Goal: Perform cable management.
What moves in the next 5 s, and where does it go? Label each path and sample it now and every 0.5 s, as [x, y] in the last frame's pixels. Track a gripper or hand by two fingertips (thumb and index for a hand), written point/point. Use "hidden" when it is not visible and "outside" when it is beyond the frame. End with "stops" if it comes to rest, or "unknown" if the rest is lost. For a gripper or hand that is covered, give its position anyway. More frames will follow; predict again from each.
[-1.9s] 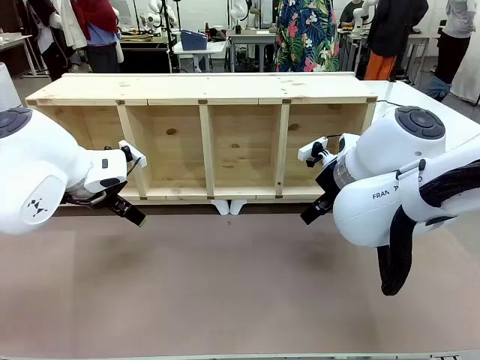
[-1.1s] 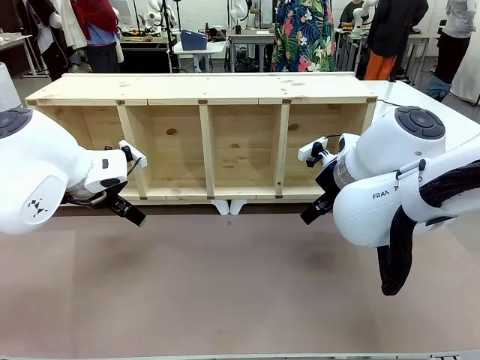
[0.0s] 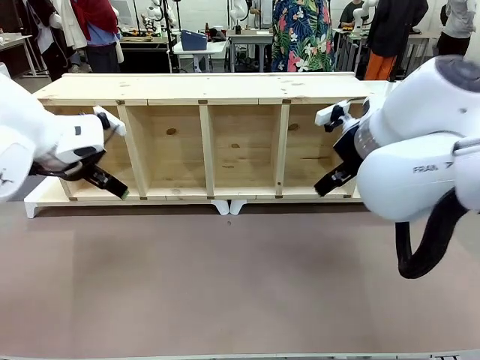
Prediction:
black power cable with plug: hidden hidden [400, 109] [403, 112] [403, 112] [403, 112] [401, 113] [377, 125] hidden hidden hidden
robot's left gripper: [128, 199]/[102, 183] [102, 164]/[71, 147] [64, 134]/[25, 116] [11, 125]/outside stops
robot's right gripper: [347, 178]/[318, 195] [376, 149]/[342, 166] [417, 127]/[377, 143] [447, 125]/[402, 143] stops

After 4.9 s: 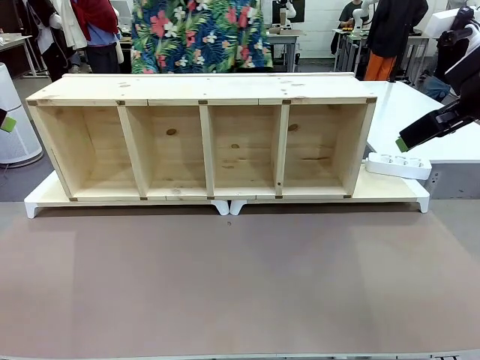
black power cable with plug: hidden hidden hidden hidden [141, 221] [136, 228] [135, 236] [135, 240] stops

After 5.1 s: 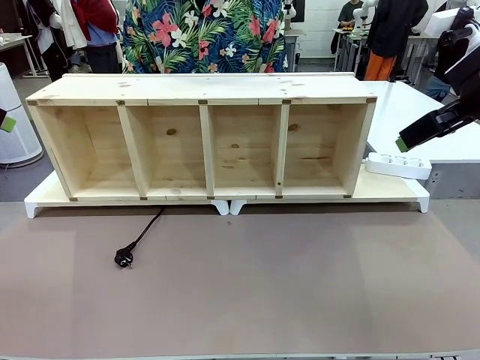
robot's right gripper: [445, 128]/[400, 146] [367, 130]/[325, 152] [281, 143]/[239, 162] [227, 170]/[184, 181] [205, 176]/[162, 178] [183, 196]/[140, 195] [181, 192]/[138, 191] [182, 192]/[139, 191] [181, 192]/[138, 191] [152, 204]/[110, 202] [145, 216]/[105, 214]

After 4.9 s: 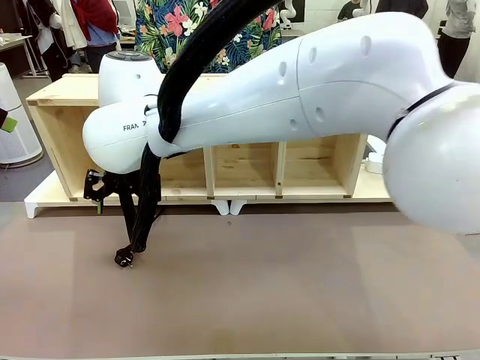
robot's right gripper: [144, 213]/[103, 212] [150, 227]/[112, 227] [145, 243]/[107, 243] [150, 243]/[114, 244] [149, 246]/[113, 246] [153, 249]/[118, 250] [152, 250]/[123, 251] [148, 252]/[130, 252] [143, 251]/[136, 251] stops

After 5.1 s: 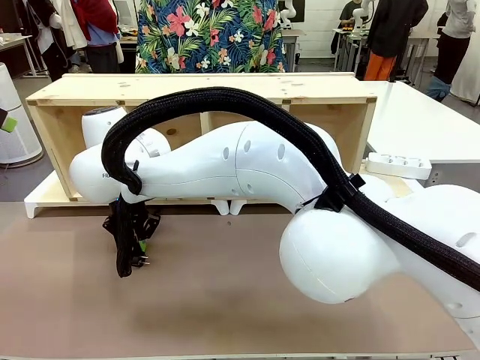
black power cable with plug: [139, 243] [139, 243] [139, 243] [139, 243] [142, 244] [149, 249] [166, 258] [196, 271] [221, 280] [235, 283] [237, 283]
robot's right gripper: [142, 251]/[138, 251] [142, 251]/[138, 251] [142, 251]/[138, 251] [143, 251]/[138, 251] [144, 253]/[139, 254] [152, 260]/[147, 262] [171, 274]/[165, 276] [202, 294]/[195, 296] [232, 313]/[225, 314] [250, 317]/[244, 317] [251, 315]/[245, 315]

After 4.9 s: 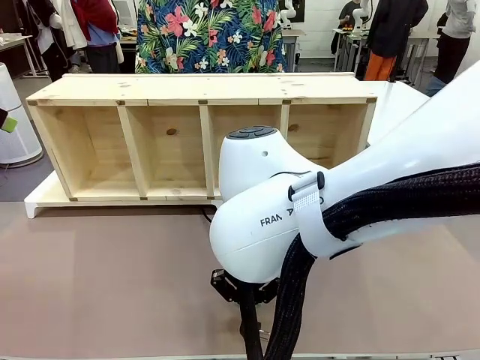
black power cable with plug: [235, 283] [243, 284] [253, 282] [279, 265] [304, 234] [326, 214] [340, 207] [341, 197] [337, 188] [333, 175] [329, 166]
white power strip: hidden hidden [398, 166] [398, 166] hidden hidden [398, 166] [398, 166] [398, 166] [386, 172] [374, 178]
human hand: outside outside outside outside outside outside outside outside [413, 103]/[410, 102] [387, 148]/[401, 155] [367, 156]/[386, 170]
robot's right gripper: [251, 316]/[245, 315] [251, 316]/[245, 315] [272, 325]/[265, 324] [305, 311]/[298, 310] [345, 260]/[338, 258] [384, 236]/[377, 234] [421, 226]/[414, 225] [419, 204]/[413, 203] [423, 195]/[417, 194] [423, 171]/[416, 170] [414, 149]/[408, 148]

